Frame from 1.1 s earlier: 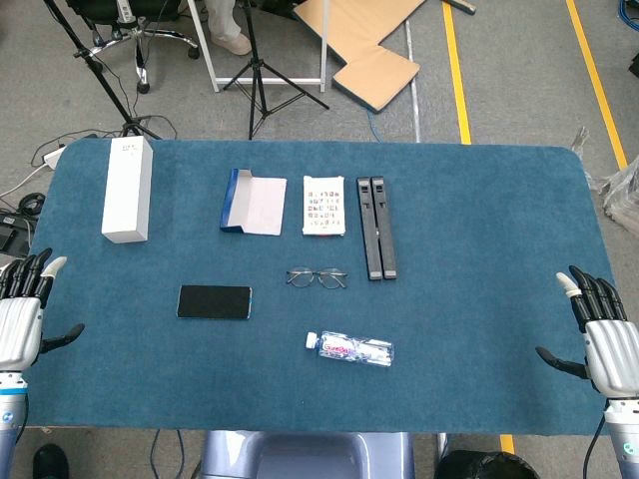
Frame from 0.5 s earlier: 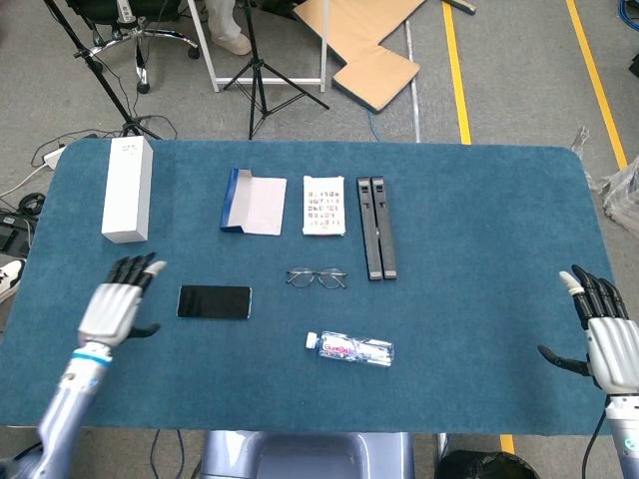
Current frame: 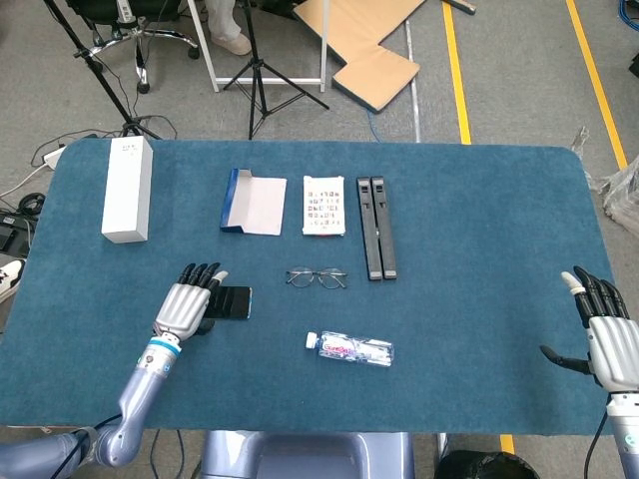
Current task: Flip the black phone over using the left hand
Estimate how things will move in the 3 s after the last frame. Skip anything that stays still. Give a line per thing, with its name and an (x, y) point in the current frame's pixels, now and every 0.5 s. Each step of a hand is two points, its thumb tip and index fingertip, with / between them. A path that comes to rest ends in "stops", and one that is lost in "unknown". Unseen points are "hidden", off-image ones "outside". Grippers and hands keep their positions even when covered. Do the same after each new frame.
black phone with light blue back: (215, 301) (215, 301) (214, 297) (211, 304) (206, 319) (211, 298) (212, 300)
left hand: (211, 324)/(227, 272) (214, 321)/(228, 274) (213, 316)/(227, 277) (209, 321)/(224, 291) (202, 332)/(220, 312) (208, 296)/(224, 279) (205, 268)/(220, 243)

